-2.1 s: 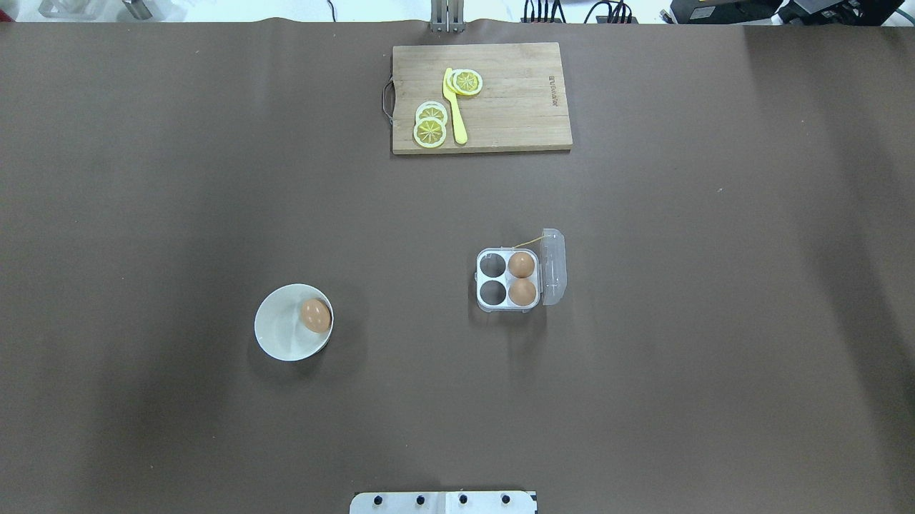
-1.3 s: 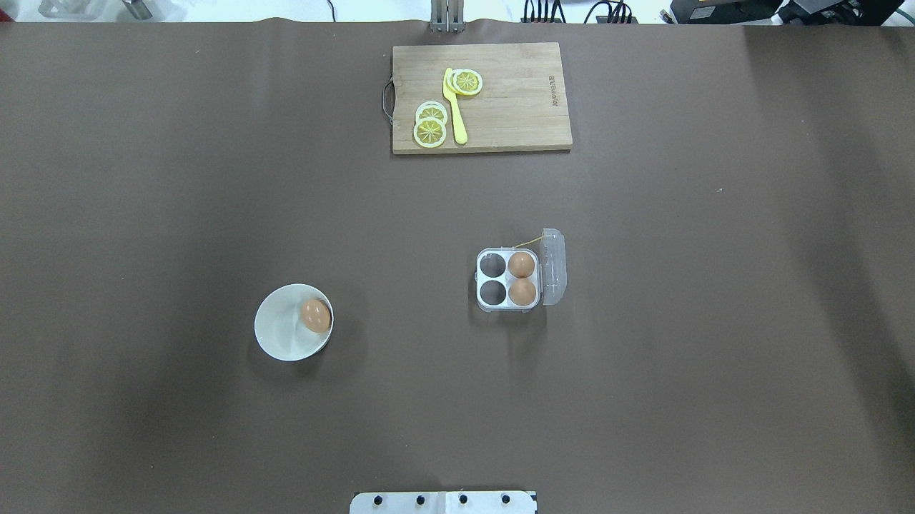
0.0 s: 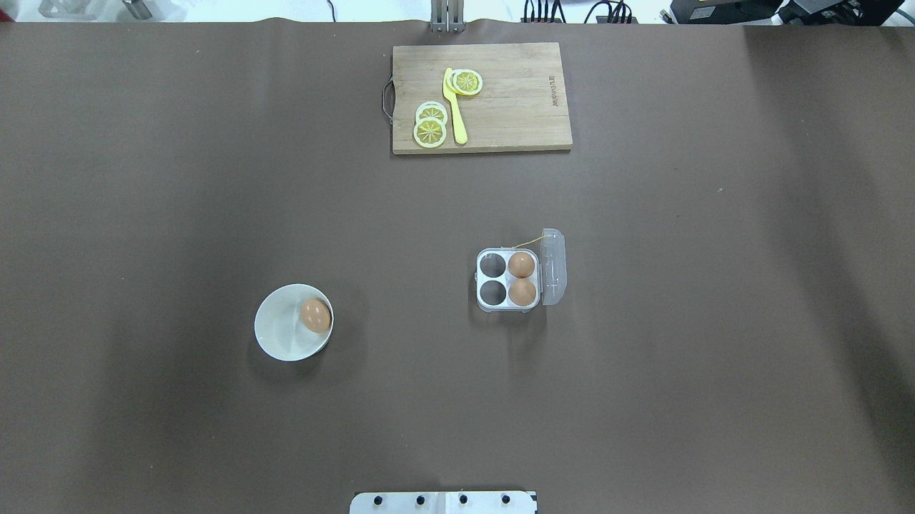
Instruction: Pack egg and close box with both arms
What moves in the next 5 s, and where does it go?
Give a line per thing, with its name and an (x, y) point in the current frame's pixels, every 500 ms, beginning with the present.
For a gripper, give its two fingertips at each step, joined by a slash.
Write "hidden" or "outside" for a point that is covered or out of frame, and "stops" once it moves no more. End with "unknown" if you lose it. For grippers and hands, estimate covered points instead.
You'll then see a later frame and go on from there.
robot's left gripper: outside outside (38, 205)/(93, 182) (172, 258)/(225, 228) (245, 312)/(292, 282) (289, 329)/(327, 303) (298, 330)/(325, 313) (296, 330)/(321, 314) (294, 329)/(319, 313) (291, 325)/(316, 311) (292, 316)/(317, 303)
robot's right gripper: outside (885, 190)/outside (812, 178)/(868, 177) (753, 183)/(806, 185) (698, 205)/(745, 210) (658, 220)/(700, 225) (643, 226)/(685, 232) stops

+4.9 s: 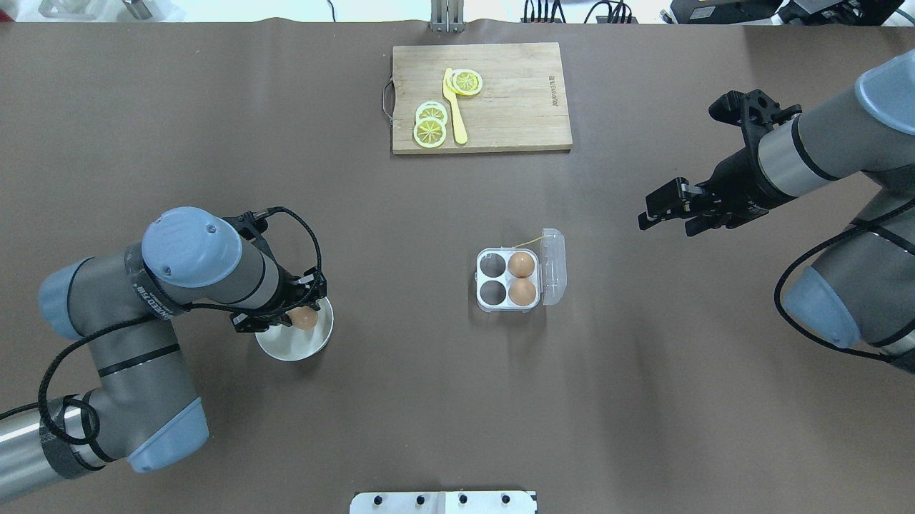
brown egg: (302, 314) (307, 285) (355, 252) (404, 243) (437, 253) (469, 262) (492, 272) (496, 281) (499, 282) (502, 281) (497, 288)
robot's left gripper: (292, 319)/(316, 306) (295, 285)/(322, 278) (340, 253)/(365, 259) (414, 232)/(436, 239) (451, 242)/(468, 258) (479, 261)/(494, 281) (485, 264)/(500, 284) (490, 275)/(505, 295) (492, 273)/(508, 293) (496, 273)/(512, 293) (494, 271)/(515, 297)

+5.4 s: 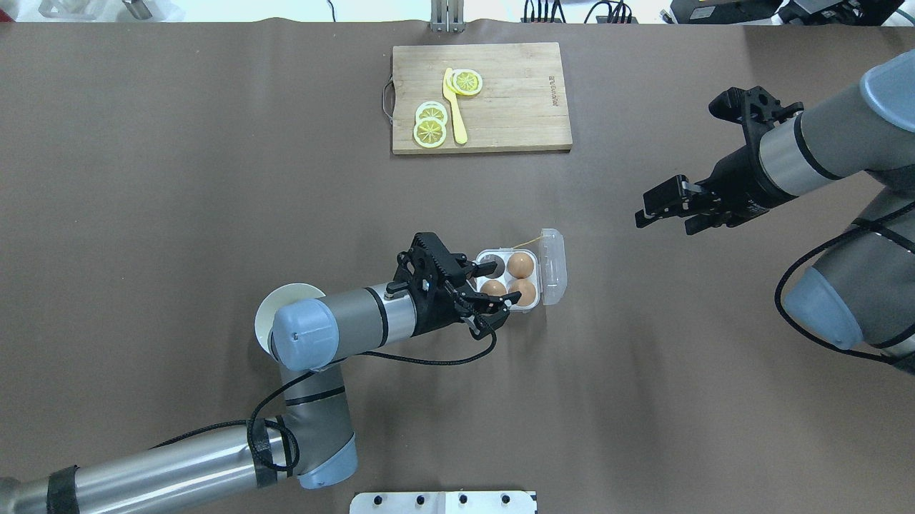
robot's left gripper: (497, 267)/(520, 295) (507, 241)/(534, 266) (481, 199)/(512, 219) (382, 154)/(412, 168) (281, 144)/(306, 153) (253, 143)/(277, 150) (246, 139)/(271, 145) (163, 86)/(187, 87) (48, 48)/(74, 51) outside outside
robot's right gripper: (638, 222)/(684, 228) (638, 223)/(684, 229) (637, 225)/(682, 231) (629, 245)/(648, 248) (583, 251)/(583, 251) (538, 243)/(538, 243) (514, 237)/(514, 237) (548, 192)/(555, 194) (592, 146)/(637, 159) (654, 124)/(711, 134) (720, 105)/(781, 108)

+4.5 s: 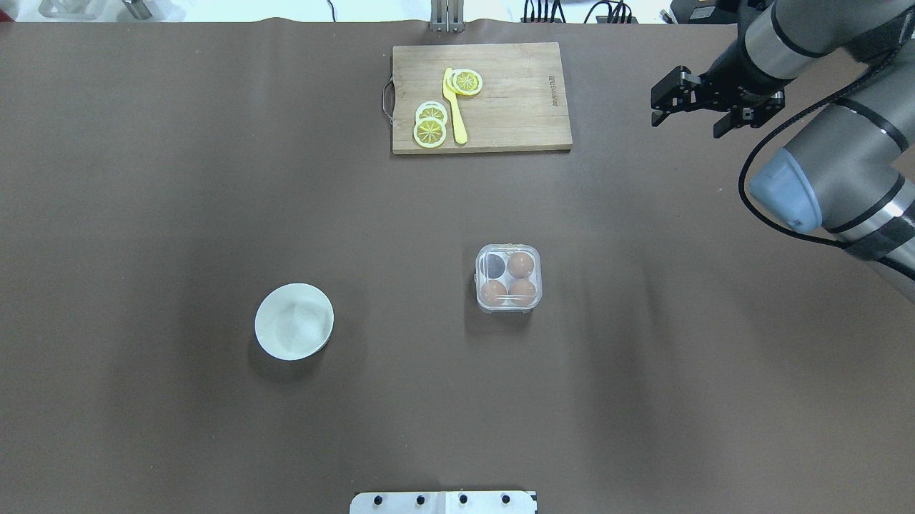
robot's right gripper: (656, 123)/(713, 133) (722, 104)/(783, 107) (787, 101)/(847, 99) (904, 142)/outside outside outside outside outside outside outside outside

